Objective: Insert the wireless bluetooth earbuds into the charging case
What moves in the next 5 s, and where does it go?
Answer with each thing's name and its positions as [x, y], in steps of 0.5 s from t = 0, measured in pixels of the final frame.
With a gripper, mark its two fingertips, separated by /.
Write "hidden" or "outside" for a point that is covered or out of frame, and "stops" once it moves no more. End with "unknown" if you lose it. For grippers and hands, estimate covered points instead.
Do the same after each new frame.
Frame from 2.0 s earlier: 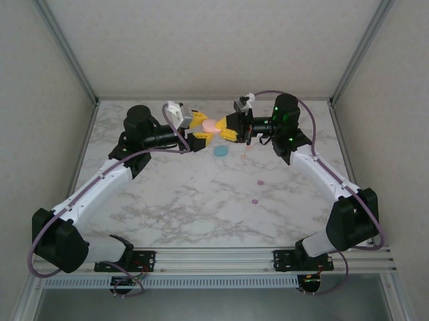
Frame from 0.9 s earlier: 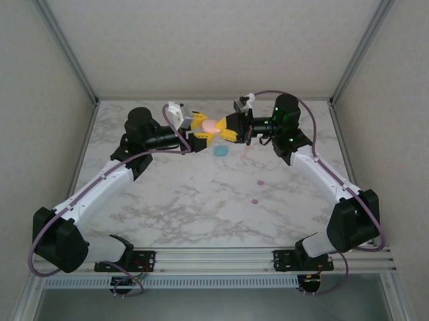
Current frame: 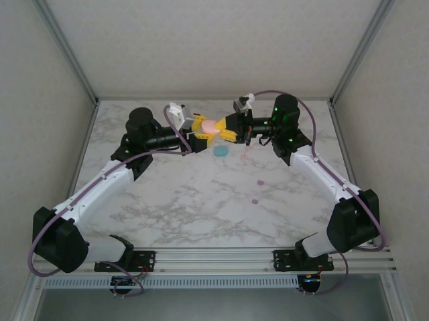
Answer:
robot's right gripper: [216, 129]/[216, 133] [216, 130]/[216, 134] [217, 130]/[217, 134] [217, 130]/[217, 133] [217, 130]/[217, 134] [217, 129]/[217, 133] [217, 130]/[217, 134] [217, 130]/[217, 134] [217, 129]/[217, 132] [217, 129]/[219, 136] [224, 145]/[232, 140]

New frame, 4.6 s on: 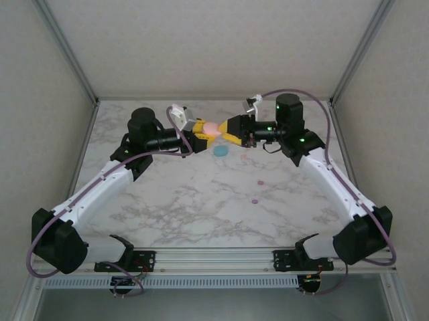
pink charging case: [212, 129] [214, 131] [215, 134] [215, 137] [215, 137] [215, 137] [217, 136] [214, 134] [210, 131] [204, 131] [198, 133]
robot's left gripper: [211, 128]/[214, 136] [214, 131]/[216, 139] [214, 133]/[217, 141] [214, 137]/[217, 145] [214, 136]/[217, 144] [214, 134]/[217, 142] [216, 139]/[218, 147] [214, 135]/[217, 143] [209, 133]/[213, 141] [202, 132]/[207, 140] [195, 135]/[200, 143]
robot's right gripper: [220, 130]/[223, 136] [220, 148]/[230, 142] [220, 145]/[231, 140] [220, 141]/[231, 137] [218, 145]/[228, 139] [221, 142]/[231, 136] [225, 128]/[238, 124] [225, 132]/[238, 128] [260, 152]/[270, 156] [245, 149]/[253, 151] [239, 155]/[246, 156]

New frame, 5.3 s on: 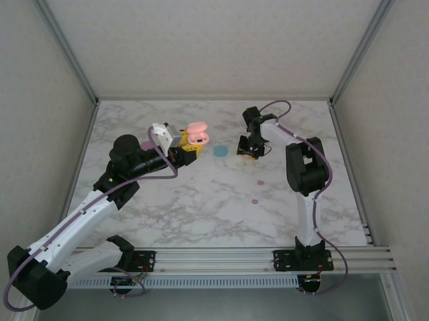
pink charging case: [198, 133] [198, 133] [198, 133] [198, 133] [198, 133] [191, 128] [189, 126] [191, 128] [197, 132] [199, 134] [201, 134]
pink earbud: [243, 157] [243, 157] [243, 157] [243, 157] [243, 157] [225, 148] [218, 142] [216, 139] [210, 138] stops
robot's left gripper: [195, 136]/[200, 143] [195, 136]/[200, 144] [196, 136]/[201, 144] [196, 136]/[201, 144] [196, 136]/[201, 144] [189, 131]/[194, 138] [186, 130]/[192, 136] [188, 131]/[193, 138] [195, 135]/[199, 143] [198, 137]/[202, 145] [199, 137]/[203, 145]
robot's right gripper: [240, 155]/[247, 158] [239, 154]/[245, 156] [239, 156]/[244, 157] [238, 156]/[243, 156] [239, 159]/[243, 158] [222, 146]/[224, 147] [216, 139]/[216, 141] [214, 135]/[215, 137] [207, 134]/[208, 135] stops

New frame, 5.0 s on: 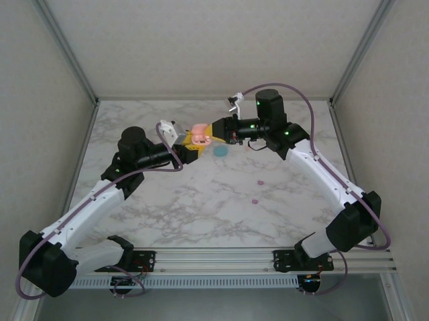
robot's right gripper: [205, 134]/[206, 135] [206, 134]/[208, 136] [207, 134]/[209, 135] [205, 134]/[208, 135] [206, 134]/[210, 135] [207, 133]/[213, 135] [209, 134]/[213, 135] [210, 134]/[214, 135] [240, 119]/[245, 121] [243, 139]/[251, 141] [243, 144]/[251, 145]

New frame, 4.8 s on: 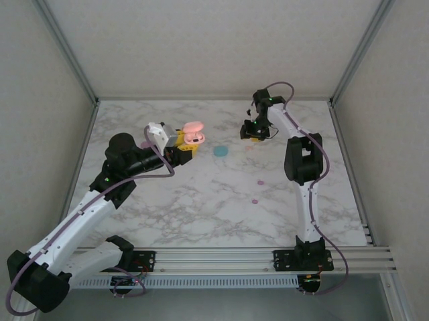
pink earbud: [248, 148] hidden hidden [248, 148] [247, 148] [244, 148] [240, 147] [239, 146] [239, 146] [239, 146] [237, 140]
robot's right gripper: [243, 139]/[251, 140] [242, 147]/[250, 148] [238, 154]/[244, 155] [245, 147]/[252, 148] [244, 147]/[251, 148] [239, 147]/[245, 149] [235, 146]/[242, 147] [235, 146]/[242, 147] [235, 146]/[240, 146] [237, 147]/[239, 147] [234, 139]/[236, 140]

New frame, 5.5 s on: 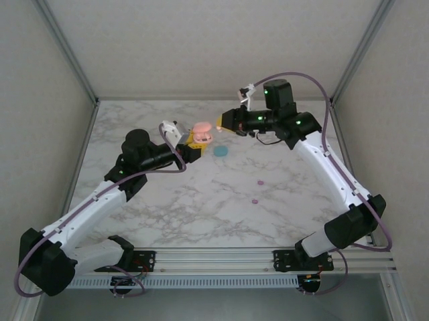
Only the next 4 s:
pink earbud: [219, 129] [205, 134] [201, 135] stops
robot's right gripper: [217, 124]/[218, 125] [200, 129]/[202, 130] [199, 129]/[201, 130] [197, 131]/[199, 132] [197, 130]/[201, 132] [197, 131]/[200, 132] [195, 130]/[199, 131] [195, 129]/[200, 131] [197, 129]/[202, 131]

